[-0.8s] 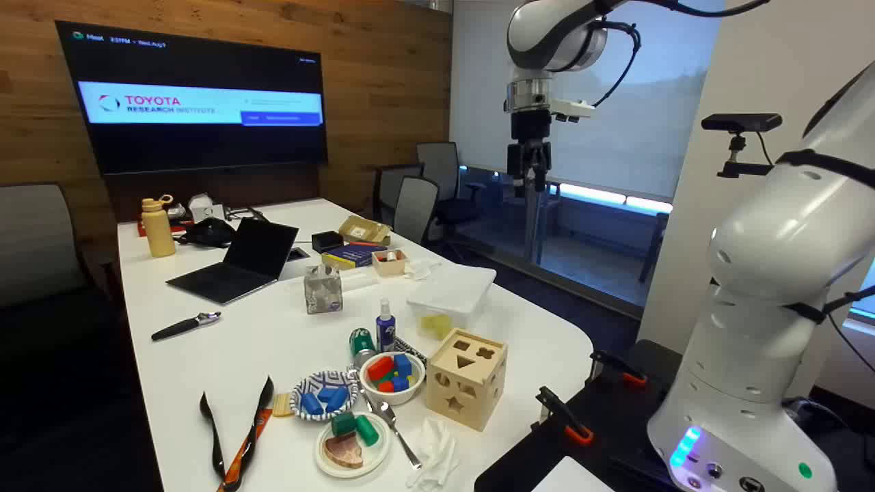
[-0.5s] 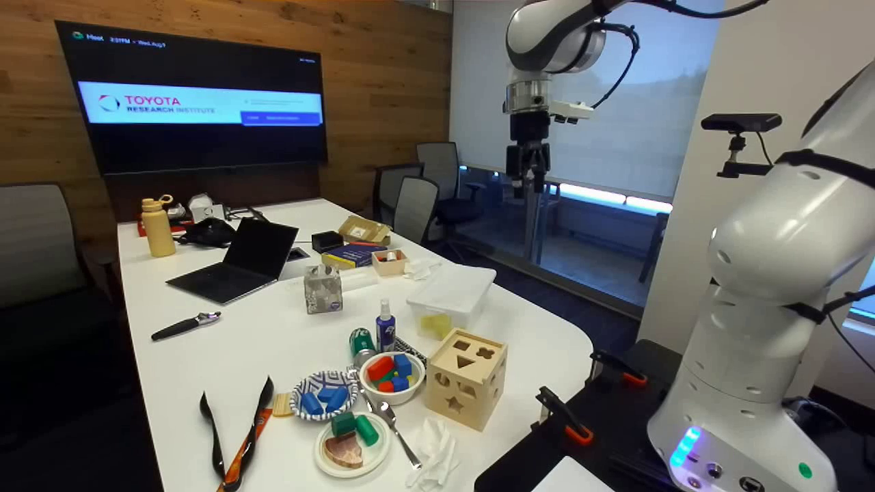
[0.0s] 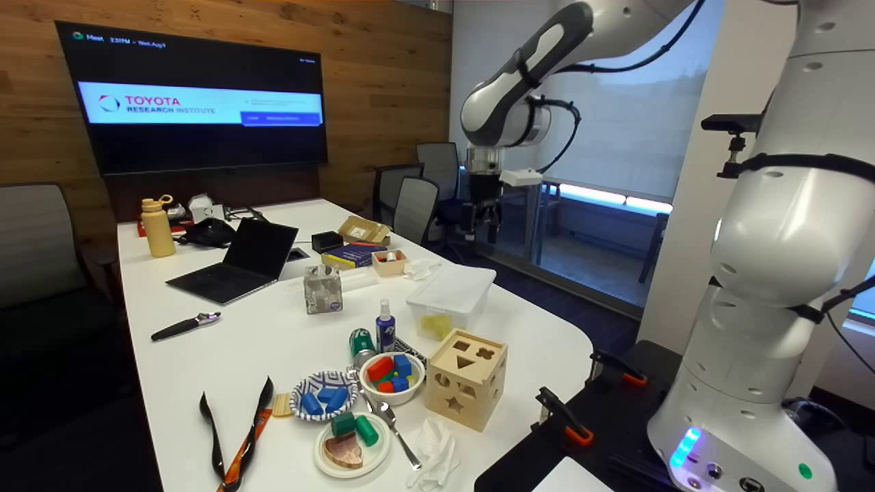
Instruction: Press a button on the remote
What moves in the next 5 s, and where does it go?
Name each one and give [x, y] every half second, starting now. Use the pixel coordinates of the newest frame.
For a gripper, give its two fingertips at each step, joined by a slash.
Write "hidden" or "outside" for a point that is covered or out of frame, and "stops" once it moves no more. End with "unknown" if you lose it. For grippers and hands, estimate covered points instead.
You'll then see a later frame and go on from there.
gripper: [490, 243]/[472, 250] [450, 298]/[435, 308] [435, 320]/[430, 323] [421, 335]/[421, 335] [412, 344]/[412, 344] [411, 352]/[411, 352] [411, 355]/[411, 355] [411, 355]/[411, 355] [412, 352]/[412, 352] [408, 322]/[408, 322] [418, 286]/[410, 288]

